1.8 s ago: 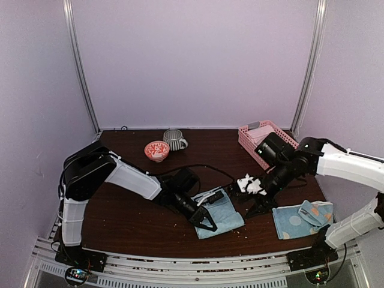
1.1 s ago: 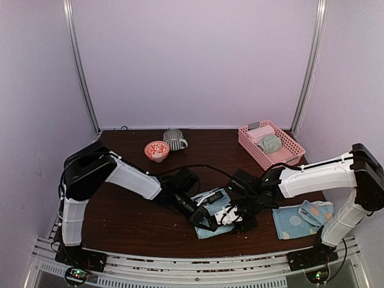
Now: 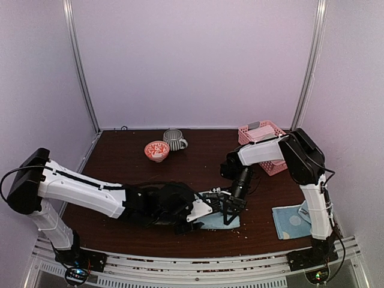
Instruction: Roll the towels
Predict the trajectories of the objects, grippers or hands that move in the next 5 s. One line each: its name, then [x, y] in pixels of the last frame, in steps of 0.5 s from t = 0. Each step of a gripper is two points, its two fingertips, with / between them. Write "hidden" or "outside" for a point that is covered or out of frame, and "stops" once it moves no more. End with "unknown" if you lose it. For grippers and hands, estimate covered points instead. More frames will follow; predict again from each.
plain light blue towel: [214, 213] [216, 213] [217, 213] [217, 212] [211, 208] [207, 206] [206, 207] [206, 208] [206, 214] [207, 219] [208, 218]
robot's left gripper: [199, 209]/[202, 224] [214, 220]/[215, 230] [216, 224]/[216, 228] [215, 225]/[215, 228] [209, 214]/[210, 216] [208, 215]/[209, 215] [208, 216]/[209, 217] [206, 217]/[209, 218] [184, 206]/[190, 211] [186, 203]/[191, 217] [205, 215]/[209, 230]
robot's right gripper: [227, 224]/[226, 224] [228, 225]/[228, 224] [231, 210]/[229, 207] [224, 202]/[225, 200] [231, 137]/[234, 133] [225, 196]/[223, 184] [222, 217]/[217, 202] [217, 216]/[215, 210] [221, 224]/[220, 221] [219, 222]/[218, 220] [218, 222]/[218, 220]

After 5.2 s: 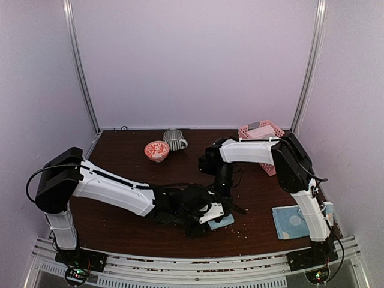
plain light blue towel: [208, 218] [210, 217] [207, 210] [206, 211] [206, 213] [205, 214] [205, 216] [205, 216] [208, 215] [215, 214] [214, 214]
robot's left gripper: [207, 220]/[209, 230] [208, 221]/[209, 224] [204, 214]/[205, 215] [205, 217]/[206, 217] [202, 215]/[205, 216] [175, 176]/[183, 186] [199, 210]/[203, 228] [196, 215]/[198, 231] [196, 218]/[197, 224] [206, 217]/[207, 223] [209, 217]/[210, 220]
robot's right gripper: [218, 221]/[218, 220] [217, 191]/[217, 186] [234, 179]/[232, 168] [218, 217]/[214, 205] [213, 217]/[211, 211] [212, 224]/[210, 220] [208, 219]/[207, 217] [208, 220]/[207, 218] [210, 219]/[209, 213] [234, 132]/[238, 124] [239, 194]/[235, 179]

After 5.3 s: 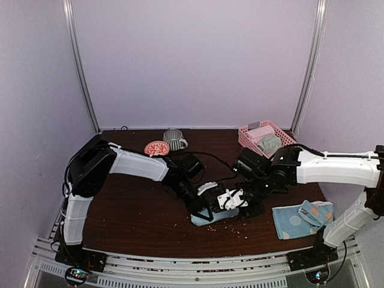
plain light blue towel: [214, 215] [213, 215] [213, 216] [229, 195] [261, 151] [271, 145] [276, 150] [258, 152] [255, 160] stops
pink plastic basket: [271, 148] [271, 148] [271, 148] [271, 148] [271, 148] [271, 148] [271, 148] [260, 153] [256, 154] stops
rolled pink towel: [260, 133] [260, 133] [260, 133] [260, 133] [260, 133] [260, 133] [260, 133] [255, 136] stops
robot's left gripper: [209, 219]/[210, 221] [209, 220]/[210, 222] [205, 215]/[208, 220] [183, 171]/[191, 179] [179, 169]/[187, 177] [179, 166]/[187, 175] [179, 168]/[186, 176] [179, 168]/[187, 176] stops
robot's right gripper: [237, 220]/[232, 204] [222, 221]/[218, 204] [217, 216]/[216, 211] [235, 200]/[233, 195] [268, 150]/[267, 146] [280, 146]/[280, 142] [280, 151]/[279, 147] [260, 151]/[260, 147] [259, 162]/[259, 159] [258, 164]/[258, 154] [261, 167]/[260, 155]

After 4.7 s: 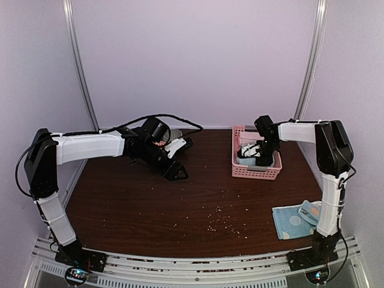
blue polka-dot towel: [303, 220] [303, 220] [303, 220] [303, 220] [303, 220] [303, 220] [303, 220] [303, 220] [303, 220] [299, 218] [242, 191]
robot's left gripper: [180, 169]/[187, 177] [181, 170]/[188, 178] [181, 170]/[188, 178] [181, 170]/[188, 178] [181, 171]/[188, 179] [182, 172]/[189, 180] [179, 164]/[190, 178] [164, 153]/[180, 165] [148, 153]/[167, 158] [164, 150]/[176, 155] [140, 140]/[154, 145]
robot's right gripper: [259, 166]/[259, 155] [261, 165]/[260, 153] [262, 167]/[260, 155] [255, 160]/[255, 160] [256, 163]/[256, 163] [255, 159]/[256, 157] [261, 140]/[264, 134] [283, 158]/[294, 146] [305, 209]/[312, 197] [307, 207]/[308, 206] [226, 165]/[226, 164]

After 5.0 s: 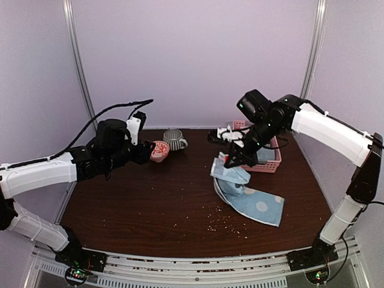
blue polka-dot towel: [245, 193] [189, 158] [176, 192] [179, 196] [178, 196] [178, 195] [179, 193] [179, 193] [191, 190] [195, 189] [195, 190]
robot's left gripper: [140, 140]/[154, 145] [113, 125]/[129, 128] [134, 158]/[147, 165] [135, 172]/[147, 177] [132, 172]/[146, 176] [123, 179]/[138, 181] [131, 169]/[145, 170] [138, 178]/[139, 178] [121, 194]/[133, 195] [149, 167]/[163, 168] [150, 179]/[151, 179]
robot's right gripper: [226, 165]/[226, 164] [238, 164]/[237, 155] [247, 194]/[248, 185] [229, 210]/[227, 200] [226, 217]/[222, 205] [216, 203]/[216, 202] [222, 187]/[222, 186] [222, 188]/[222, 187] [233, 172]/[233, 171] stops

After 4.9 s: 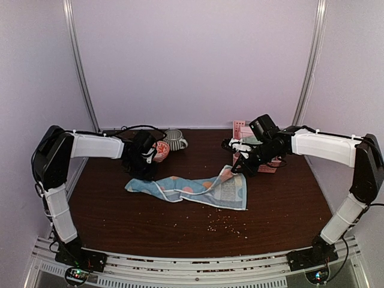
blue polka-dot towel: [195, 190] [195, 190] [195, 190] [198, 191] [189, 194] [189, 194] [189, 194] [189, 194] [189, 195] [192, 193] [195, 190]
robot's left gripper: [151, 178]/[152, 179] [142, 190]/[143, 190] [148, 175]/[167, 176] [133, 188]/[152, 194] [111, 200]/[131, 203] [129, 168]/[144, 170] [148, 177]/[156, 181] [149, 174]/[155, 178] [149, 182]/[154, 184] [149, 179]/[149, 180] [142, 162]/[142, 162]
robot's right gripper: [233, 170]/[233, 170] [234, 170]/[234, 170] [234, 171]/[234, 171] [236, 172]/[236, 172] [237, 171]/[237, 171] [237, 172]/[238, 172] [237, 172]/[237, 172] [237, 173]/[237, 172] [237, 174]/[237, 174] [237, 175]/[237, 175] [246, 158]/[246, 158]

